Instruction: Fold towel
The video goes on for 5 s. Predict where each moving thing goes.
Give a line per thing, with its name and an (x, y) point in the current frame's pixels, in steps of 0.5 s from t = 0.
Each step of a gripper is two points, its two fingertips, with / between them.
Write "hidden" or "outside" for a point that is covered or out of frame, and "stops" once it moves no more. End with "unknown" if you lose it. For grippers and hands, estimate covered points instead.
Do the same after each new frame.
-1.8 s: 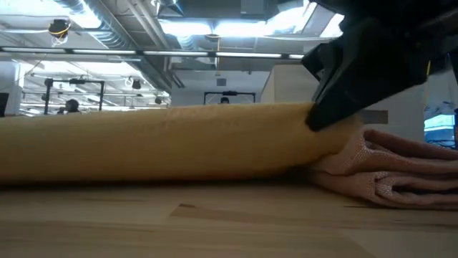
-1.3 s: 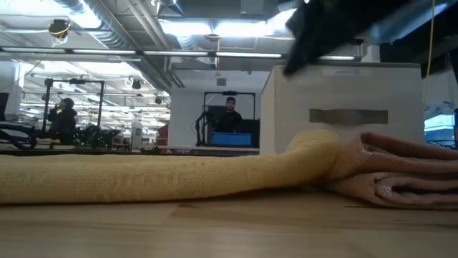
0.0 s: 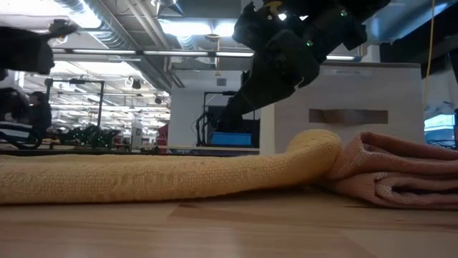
yellow towel: (165, 176) (164, 175) (163, 174) (164, 174) (167, 176) (175, 180) (179, 182) (180, 181) (183, 183) (187, 184) (189, 184)
robot's left gripper: outside outside outside outside outside outside (6, 157)/outside (6, 157)/outside (7, 156)/outside stops
robot's right gripper: (222, 116)/(221, 117) (222, 118)/(220, 118) (250, 138)/(240, 138) (255, 164)/(249, 164) (278, 163)/(265, 171) (284, 168)/(271, 176) (267, 173)/(263, 172) (270, 153)/(265, 153) (272, 156)/(265, 155) (284, 150)/(271, 155) (285, 162)/(274, 164)

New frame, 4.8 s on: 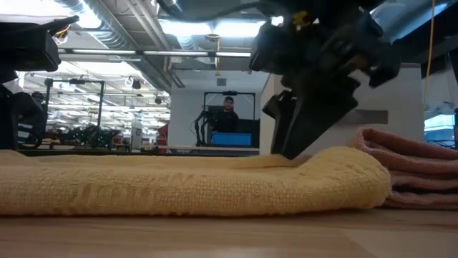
yellow towel: (189, 184) (190, 185) (195, 186) (196, 186) (191, 184) (186, 184) (182, 183) (181, 183) (179, 181) (171, 174) (162, 168)
robot's left gripper: (10, 156)/outside (11, 155)/outside (12, 155)/outside outside outside outside outside outside outside outside outside
robot's right gripper: (286, 156)/(273, 160) (289, 169)/(277, 171) (287, 162)/(275, 165) (282, 172)/(281, 172) (279, 172)/(278, 172) (269, 170)/(269, 170) (268, 170)/(267, 170) (266, 169)/(266, 169) (266, 169)/(266, 169) (261, 143)/(260, 143) (251, 132)/(251, 132)

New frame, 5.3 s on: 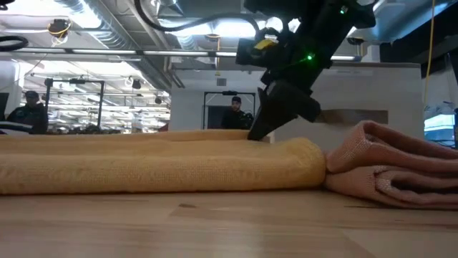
yellow towel: (157, 163) (156, 167) (154, 171) (154, 171) (154, 171) (154, 171) (154, 171) (154, 171) (154, 171) (153, 171) (147, 171)
robot's left gripper: outside outside outside outside outside (102, 115)/(97, 112) (105, 143)/(101, 144) (110, 135)/(104, 134) (90, 136)/(80, 134) (84, 136)/(74, 134) (86, 132)/(76, 129)
robot's right gripper: (250, 139)/(250, 139) (260, 120)/(257, 114) (194, 143)/(193, 147) (221, 183)/(219, 180) (246, 98)/(246, 107) (298, 149)/(300, 155) (345, 177)/(337, 174) (282, 127)/(285, 135) (267, 165)/(282, 175) (247, 175)/(266, 188) (222, 178)/(234, 188)

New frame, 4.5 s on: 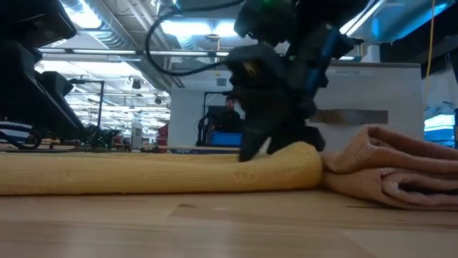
yellow towel: (153, 171) (147, 171) (153, 170) (153, 168) (139, 156) (132, 151) (134, 147) (127, 140) (123, 141) (115, 142) (103, 145)
robot's left gripper: (84, 136)/(74, 134) (86, 132)/(76, 129) (145, 128)/(141, 124) (171, 178)/(171, 180) (173, 178)/(172, 180) (138, 147)/(133, 139) (101, 177)/(95, 177) (157, 162)/(156, 162) (15, 146)/(2, 142) (53, 176)/(44, 177) (8, 126)/outside
robot's right gripper: (247, 175)/(266, 188) (222, 178)/(234, 188) (242, 171)/(244, 173) (255, 165)/(258, 167) (191, 94)/(195, 97) (184, 101)/(187, 104) (181, 98)/(184, 101) (158, 69)/(161, 73) (155, 70)/(158, 74) (106, 72)/(110, 77) (99, 79)/(103, 84)

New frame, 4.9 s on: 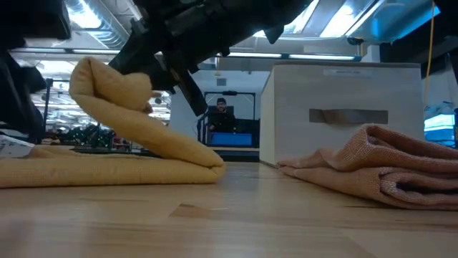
yellow towel: (104, 143) (102, 150) (98, 153) (85, 153) (80, 153) (80, 153) (80, 154) (80, 156) (82, 158) (86, 162) (87, 163)
robot's left gripper: (35, 137)/(22, 131) (1, 184)/outside (4, 186)/outside outside (50, 37)/(41, 17) (127, 116)/(125, 111) (34, 154)/(23, 149) (69, 66)/(65, 53) (105, 160)/(101, 159) outside (74, 76)/(72, 72)
robot's right gripper: (99, 80)/(104, 84) (96, 72)/(100, 77) (84, 91)/(89, 96) (71, 81)/(92, 106) (68, 79)/(92, 108) (138, 162)/(150, 161) (140, 172)/(152, 169) (135, 169)/(148, 168) stops

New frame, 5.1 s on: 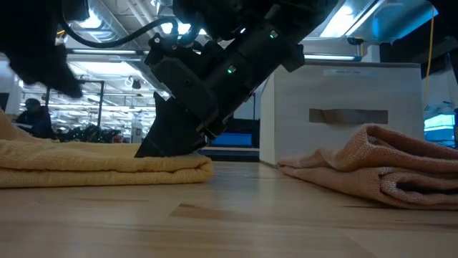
yellow towel: (87, 163) (87, 163) (88, 163) (90, 163) (92, 164) (96, 164) (103, 164) (106, 164) (105, 166) stops
robot's left gripper: (79, 93)/(77, 88) outside (10, 53)/(10, 53) outside (22, 116)/(22, 116) (4, 157)/(4, 157) outside (57, 122)/(57, 122) outside (21, 82)/(20, 82) (127, 97)/(126, 91)
robot's right gripper: (135, 169)/(149, 168) (135, 170)/(149, 168) (135, 169)/(148, 168) (134, 169)/(148, 167) (145, 80)/(155, 93) (159, 185)/(165, 174) (208, 111)/(204, 104) (199, 127)/(211, 129) (169, 173)/(179, 161) (166, 82)/(171, 85) (213, 112)/(215, 114)

